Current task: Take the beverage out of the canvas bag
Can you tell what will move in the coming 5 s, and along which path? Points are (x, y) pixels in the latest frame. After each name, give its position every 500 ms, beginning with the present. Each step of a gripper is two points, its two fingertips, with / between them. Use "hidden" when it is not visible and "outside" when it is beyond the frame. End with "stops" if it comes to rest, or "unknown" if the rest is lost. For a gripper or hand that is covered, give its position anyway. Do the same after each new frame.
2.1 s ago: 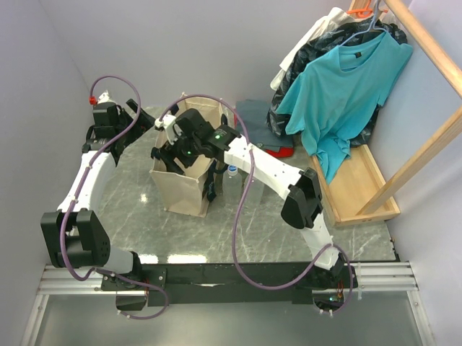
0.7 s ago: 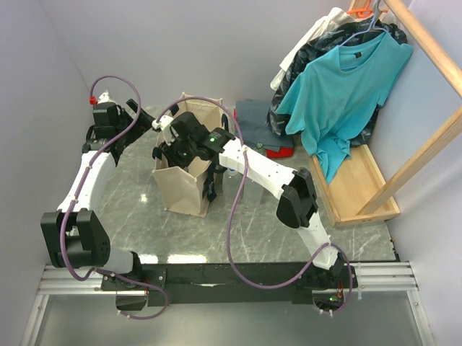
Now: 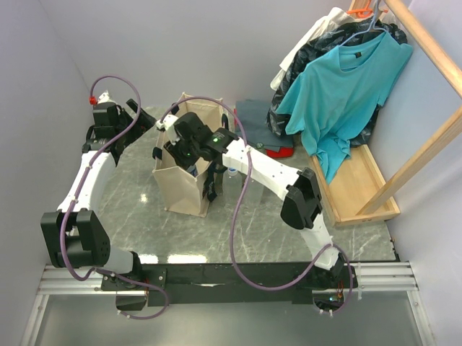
blue-label water bottle: (189, 172) (190, 164) (191, 157) (193, 153) (196, 150) (199, 146) (203, 141) (210, 145) (221, 158) (233, 171) (240, 184)
robot's right gripper: (178, 163)/(183, 157) (180, 156)/(186, 150) (180, 144)/(186, 137) (183, 146)/(189, 140) (186, 134)/(193, 127) (187, 131)/(194, 124) (191, 123)/(198, 115) (200, 122)/(208, 114) (210, 121)/(219, 112) (224, 134)/(232, 125) (229, 169)/(236, 160)

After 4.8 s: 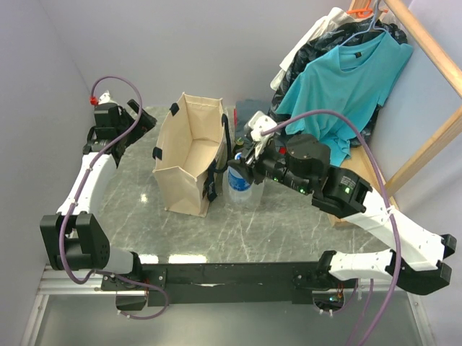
blue-label water bottle: (240, 180) (240, 193) (239, 193) (239, 197) (239, 200) stops
robot's left gripper: (137, 134)/(155, 120) (136, 133)/(154, 119) (137, 133)/(155, 119) (137, 133)/(155, 119) (137, 133)/(155, 119) (138, 133)/(156, 119) (138, 133)/(156, 119) (139, 133)/(157, 119) (138, 133)/(156, 120) (134, 130)/(153, 117) (127, 125)/(148, 113)
robot's right gripper: (229, 160)/(236, 151) (231, 177)/(238, 169) (230, 178)/(237, 171) (231, 183)/(238, 176) (231, 186)/(238, 180) (228, 186)/(236, 181) (229, 186)/(237, 180) (227, 187)/(240, 178) (223, 180)/(247, 166) (250, 142)/(278, 134) (276, 130)/(303, 129)

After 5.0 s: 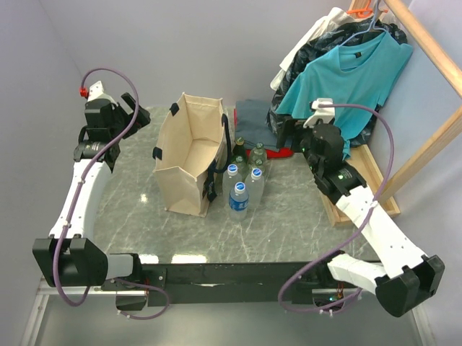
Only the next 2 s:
robot's right gripper: (278, 129)/(305, 129) (277, 145)/(301, 145) stops

